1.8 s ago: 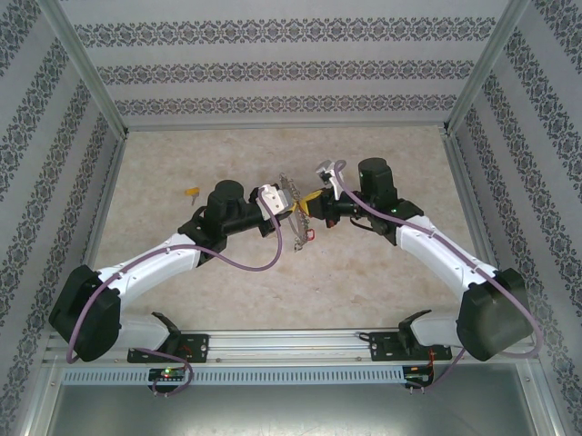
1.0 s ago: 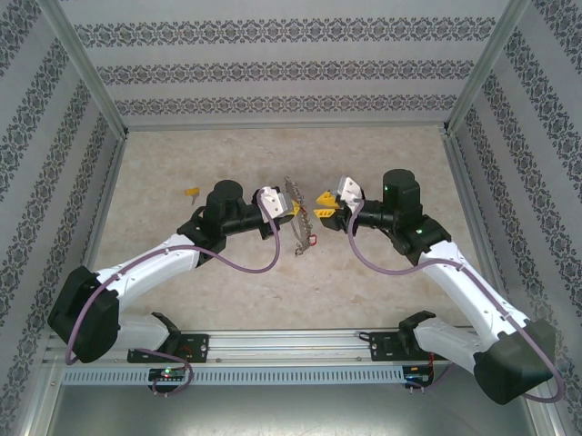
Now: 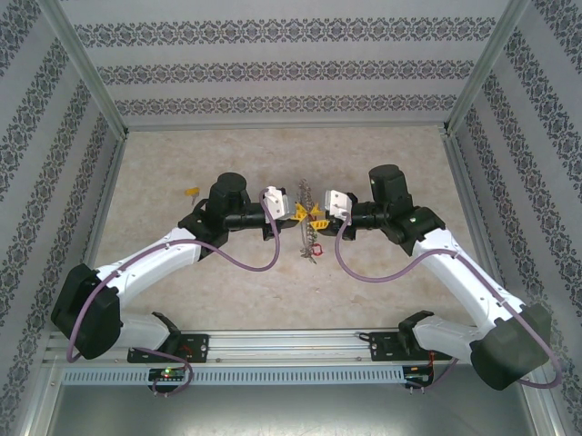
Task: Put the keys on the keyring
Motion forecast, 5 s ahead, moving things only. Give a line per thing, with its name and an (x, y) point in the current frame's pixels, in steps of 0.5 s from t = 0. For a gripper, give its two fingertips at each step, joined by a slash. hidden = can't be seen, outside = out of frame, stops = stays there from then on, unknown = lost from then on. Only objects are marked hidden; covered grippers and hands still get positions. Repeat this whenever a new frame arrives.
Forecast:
metal keyring holder with tagged keys: (308, 221) (308, 226) (310, 226) (310, 226) (308, 226) (308, 228) (307, 228) (306, 229) (305, 230) (304, 233) (303, 238)
robot's left gripper: (306, 214)/(307, 215) (306, 218)/(306, 218) (307, 220)/(307, 220) (309, 220)/(309, 220) (305, 208)/(307, 219) (286, 195)/(293, 210) (280, 198)/(288, 212) (283, 203)/(290, 217) (294, 217)/(300, 229) (298, 222)/(299, 226) (292, 228)/(293, 231)
robot's right gripper: (311, 224)/(311, 215) (313, 223)/(314, 215) (312, 222)/(312, 215) (311, 218)/(311, 217) (310, 212)/(310, 212) (317, 208)/(317, 208) (317, 202)/(317, 202) (309, 211)/(309, 211) (305, 218)/(305, 219) stops

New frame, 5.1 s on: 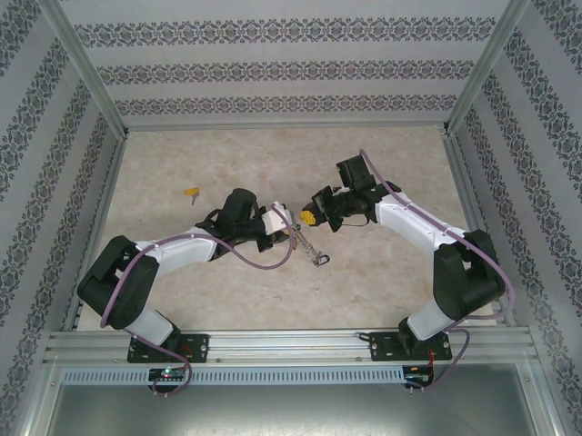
robot's right gripper: (301, 218)/(301, 218) (305, 214)/(308, 217) (302, 227)/(308, 226) (300, 233)/(308, 230) (299, 243)/(304, 235) (311, 233)/(312, 221) (302, 235)/(299, 223) (299, 240)/(295, 229) (298, 240)/(294, 230) (296, 241)/(293, 234) (296, 238)/(295, 236)

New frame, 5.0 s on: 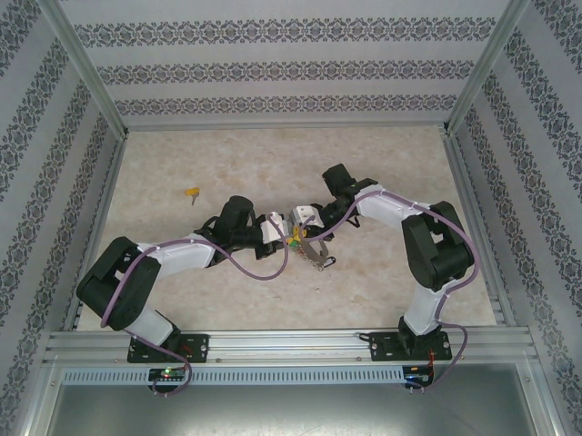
metal keyring holder with tagged keys: (306, 242) (305, 240) (298, 237) (298, 227) (300, 209) (294, 200) (281, 203) (280, 211) (285, 223) stops
robot's left gripper: (292, 238)/(292, 239) (289, 235)/(289, 236) (289, 229)/(289, 230) (292, 213)/(292, 213) (290, 200)/(290, 200) (283, 193)/(289, 203) (265, 197)/(272, 209) (260, 188)/(268, 202) (270, 191)/(274, 199) (275, 196)/(278, 203) (276, 199)/(278, 205)
robot's right gripper: (296, 238)/(295, 237) (295, 234)/(295, 234) (296, 226)/(296, 226) (297, 208)/(297, 208) (288, 192)/(288, 192) (285, 179)/(285, 179) (284, 183)/(284, 183) (284, 193)/(284, 193) (282, 203)/(282, 202) stops

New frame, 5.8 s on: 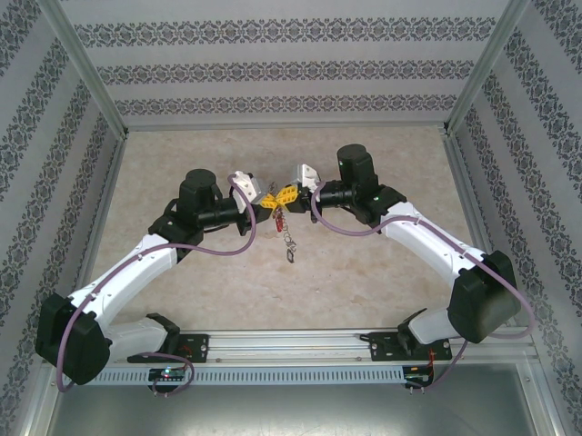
robot's left gripper: (277, 202)/(278, 205) (277, 208)/(277, 208) (276, 208)/(276, 209) (275, 205)/(275, 205) (272, 200)/(272, 200) (270, 201)/(271, 202) (269, 201)/(270, 201) (269, 201)/(270, 201) (270, 201)/(271, 202) (270, 201)/(271, 201) (257, 196)/(268, 206)
robot's right gripper: (276, 202)/(276, 201) (278, 207)/(278, 207) (281, 214)/(281, 206) (293, 213)/(297, 197) (291, 221)/(298, 203) (289, 216)/(293, 204) (296, 221)/(300, 210) (295, 219)/(297, 215) (293, 218)/(295, 211) (294, 216)/(294, 215) (303, 217)/(303, 216)

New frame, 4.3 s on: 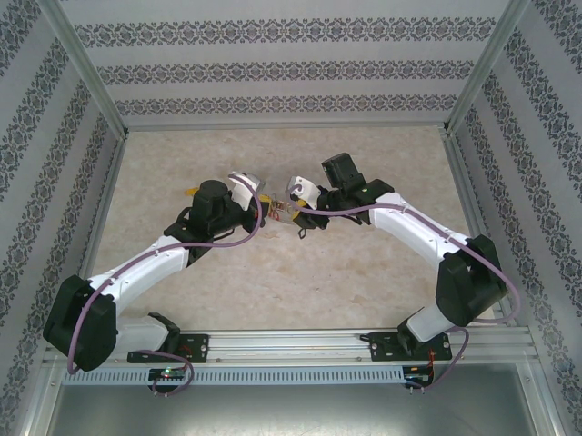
metal keyring holder with tagged keys: (284, 212) (284, 212) (285, 203) (285, 217) (285, 231) (286, 236) (286, 232) stops
robot's left gripper: (270, 201)/(271, 201) (266, 200)/(272, 205) (236, 185)/(253, 203) (250, 201)/(258, 226) (256, 212)/(258, 233) (259, 220)/(259, 237) (262, 225)/(261, 240) (262, 225)/(261, 239) (262, 226)/(262, 238) (262, 230)/(262, 234) (261, 225)/(261, 241)
robot's right gripper: (293, 219)/(295, 213) (296, 217)/(296, 216) (312, 212)/(312, 211) (318, 218)/(318, 216) (315, 230)/(315, 229) (313, 233)/(313, 231) (311, 227)/(311, 226) stops

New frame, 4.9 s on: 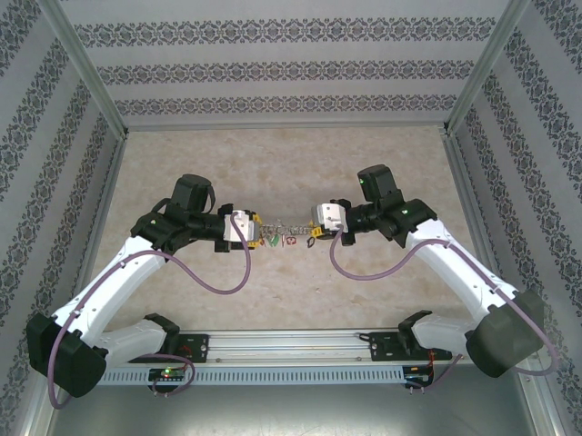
metal keyring holder with tagged keys: (286, 232) (285, 229) (286, 222) (286, 222) (286, 223) (286, 225) (288, 229) (291, 225) (288, 221) (283, 203) (283, 205)
robot's left gripper: (262, 226)/(261, 240) (257, 223)/(257, 243) (253, 217)/(256, 237) (251, 203)/(257, 222) (256, 207)/(260, 222) (260, 212)/(262, 220) (260, 221)/(261, 226) (261, 223)/(262, 226) (258, 221)/(259, 223) (254, 213)/(254, 215) (254, 213)/(255, 215)
robot's right gripper: (309, 231)/(309, 230) (312, 227)/(312, 225) (317, 224)/(317, 222) (316, 224)/(316, 223) (316, 226)/(316, 225) (315, 226)/(315, 225) (315, 229)/(314, 223) (316, 230)/(317, 213) (326, 230)/(329, 211) (316, 238)/(322, 221) (293, 214)/(300, 200)

